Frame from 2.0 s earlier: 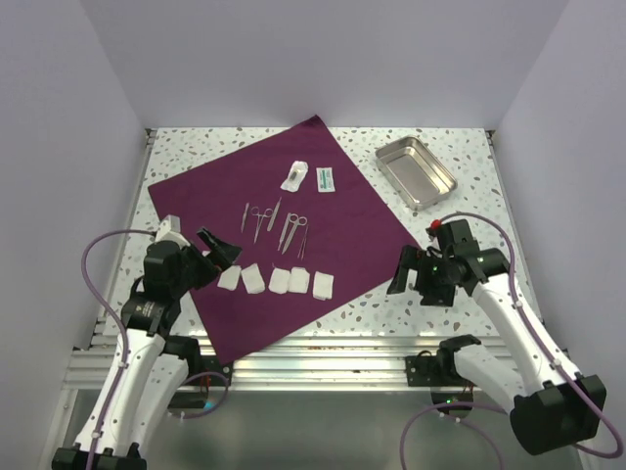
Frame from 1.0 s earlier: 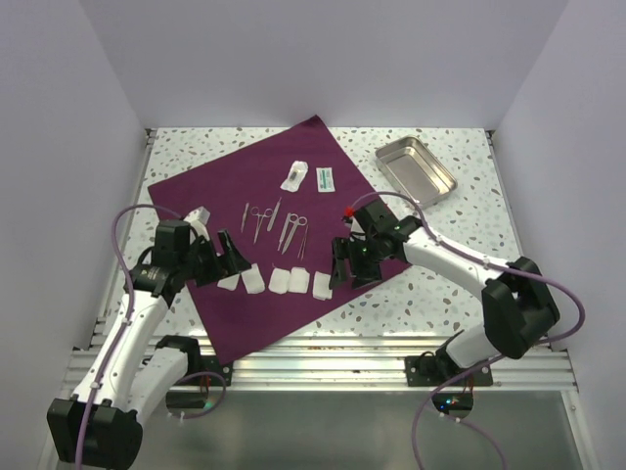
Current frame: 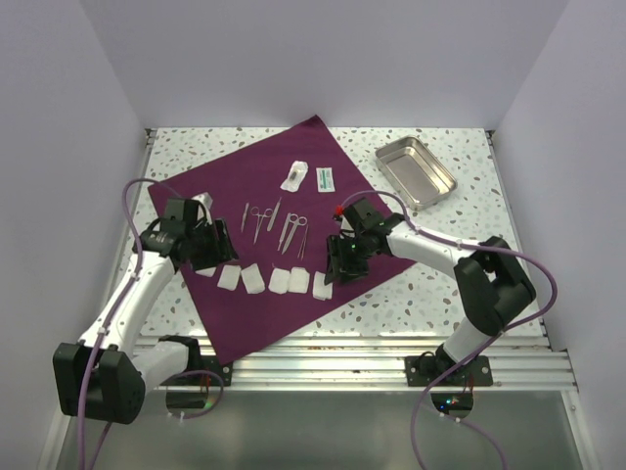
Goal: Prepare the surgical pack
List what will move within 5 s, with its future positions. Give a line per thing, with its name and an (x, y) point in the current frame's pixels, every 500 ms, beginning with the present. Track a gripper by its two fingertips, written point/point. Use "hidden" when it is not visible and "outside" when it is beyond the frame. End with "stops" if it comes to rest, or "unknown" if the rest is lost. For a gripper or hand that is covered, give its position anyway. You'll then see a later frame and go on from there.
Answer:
white gauze pad: (323, 286) (322, 286) (322, 286) (319, 284) (309, 277) (295, 274) stops
robot's left gripper: (218, 263)/(237, 257) (221, 265)/(239, 259) (222, 265)/(241, 259) (224, 265)/(242, 260) (225, 269)/(244, 264) stops
robot's right gripper: (326, 282)/(339, 282) (327, 286)/(336, 287) (326, 286)/(333, 287) (325, 287)/(327, 287) (313, 275)/(313, 275) (298, 275)/(298, 275) (298, 277)/(298, 277) (299, 280)/(305, 282) (301, 283)/(310, 285) (303, 283)/(308, 284) (300, 280)/(305, 281)

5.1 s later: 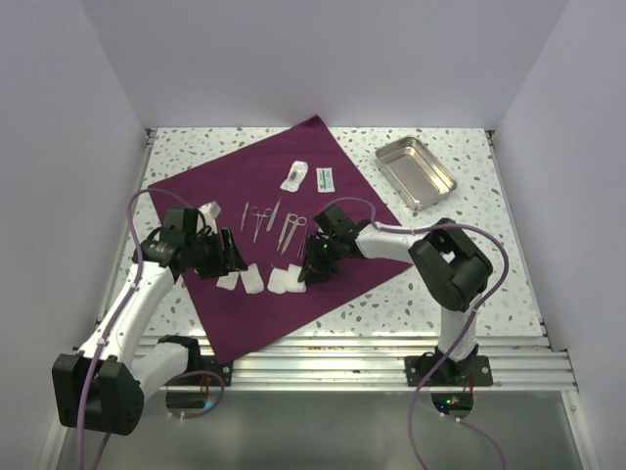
white gauze pad: (295, 277) (293, 277) (278, 275) (276, 272) (277, 276) (279, 279) (277, 278) (277, 278) (278, 278) (284, 257) (318, 191)
white gauze pad: (295, 279) (293, 279) (278, 276) (276, 273) (277, 277) (279, 280) (277, 279) (277, 279) (278, 279) (284, 258) (318, 192)
white gauze pad: (279, 281) (279, 281) (279, 281) (279, 281) (279, 281) (279, 281) (277, 280) (277, 280) (278, 280) (284, 259) (318, 193)
robot's right gripper: (300, 280)/(305, 281) (301, 274)/(301, 274) (284, 277)/(284, 277) (281, 275)/(281, 275) (284, 282)/(285, 282) (283, 282)/(291, 285) (278, 281)/(286, 284) (281, 283)/(284, 284) (284, 284)/(284, 284) (283, 277)/(283, 277) (325, 175)/(325, 175)

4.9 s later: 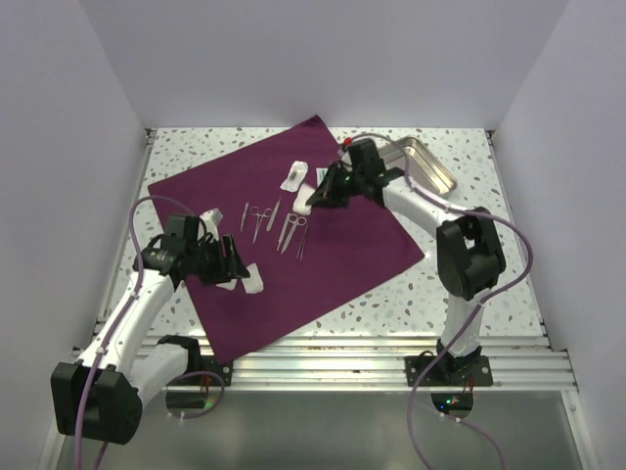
white gauze pad: (304, 199) (361, 166) (386, 152) (396, 150) (395, 152) hidden hidden hidden hidden hidden hidden
white gauze pad: (304, 200) (361, 166) (386, 152) (396, 150) (395, 152) hidden hidden hidden hidden hidden hidden
white gauze pad: (304, 201) (361, 166) (386, 152) (396, 150) (395, 152) hidden hidden hidden hidden hidden hidden
steel tray: (416, 172) (416, 172) (416, 172) (416, 172) (414, 175) (410, 180) (407, 185) stops
robot's left gripper: (232, 278)/(249, 274) (233, 291)/(250, 286) (234, 291)/(251, 286) (236, 291)/(252, 286) (232, 286)/(250, 280) (203, 264)/(227, 257) (196, 256)/(215, 249) (190, 250)/(212, 242) (189, 251)/(209, 244) (197, 260)/(211, 255) (194, 255)/(202, 252)
robot's right gripper: (309, 204)/(309, 204) (379, 150)/(379, 150) (388, 152)/(388, 153) (398, 156)/(398, 156) (394, 161)/(397, 166) (393, 164)/(404, 179) (376, 171)/(392, 184) (362, 176)/(380, 185) (332, 216)/(350, 222) (332, 224)/(349, 229) (333, 228)/(350, 233)

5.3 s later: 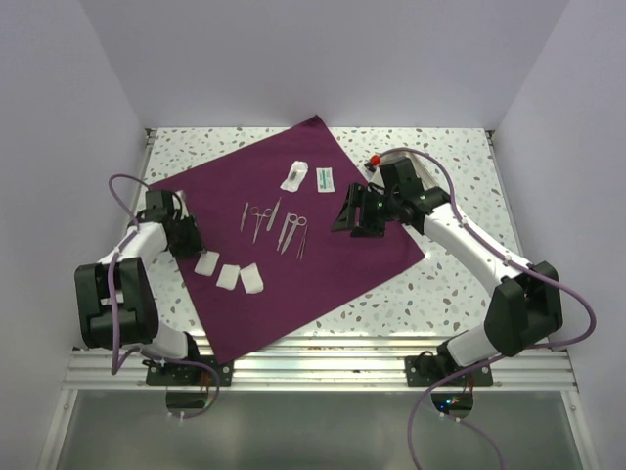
white gauze pad: (206, 262) (206, 262) (206, 262) (208, 261) (214, 258) (217, 268) (223, 272) (226, 274) stops
robot's left gripper: (196, 254)/(205, 250) (200, 252)/(210, 249) (203, 252)/(211, 250) (204, 248)/(206, 247) (208, 250)/(210, 249) (211, 260)/(212, 260) (218, 264)/(219, 264) (221, 267)/(222, 266) (222, 269)/(223, 268) (221, 267)/(224, 265) (206, 266)/(228, 256)

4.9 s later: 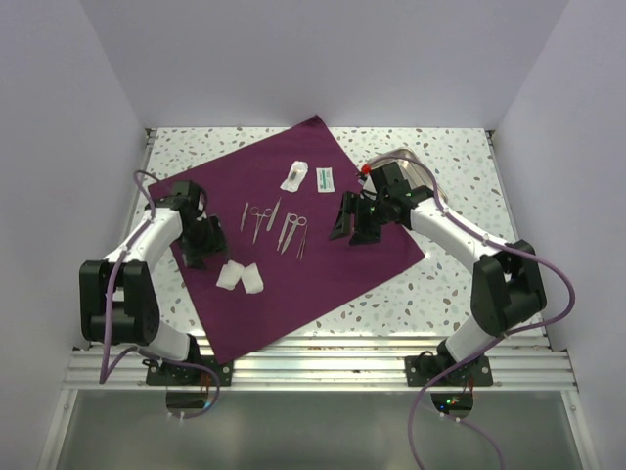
robot's left gripper: (207, 267)/(228, 257) (216, 278)/(232, 270) (221, 258)/(235, 254) (227, 254)/(237, 253) (231, 263)/(239, 262) (230, 264)/(230, 264) (224, 267)/(224, 267) (225, 268)/(225, 268) (213, 264)/(231, 259) (212, 281)/(230, 273) (216, 287)/(227, 280)

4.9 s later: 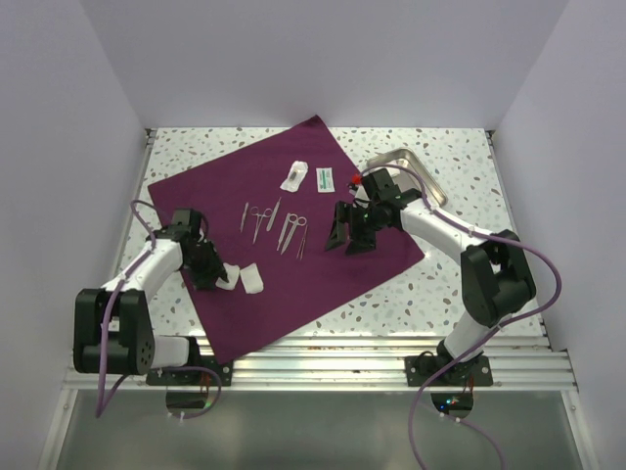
white gauze pad: (228, 275) (228, 275) (228, 275) (229, 274) (231, 259) (237, 270) (245, 258) (249, 261) (251, 267) (251, 276) (251, 279)
white gauze pad: (228, 277) (228, 277) (228, 277) (229, 276) (231, 260) (237, 271) (245, 259) (249, 262) (251, 268) (251, 277) (251, 279)
robot's left gripper: (216, 286)/(227, 280) (215, 287)/(225, 282) (217, 282)/(224, 279) (221, 279)/(221, 278) (225, 262)/(225, 262) (233, 275)/(233, 275) (238, 254)/(238, 254) (244, 267)/(244, 267) (245, 273)/(245, 273) (246, 284)/(246, 284) (245, 289)/(248, 280)

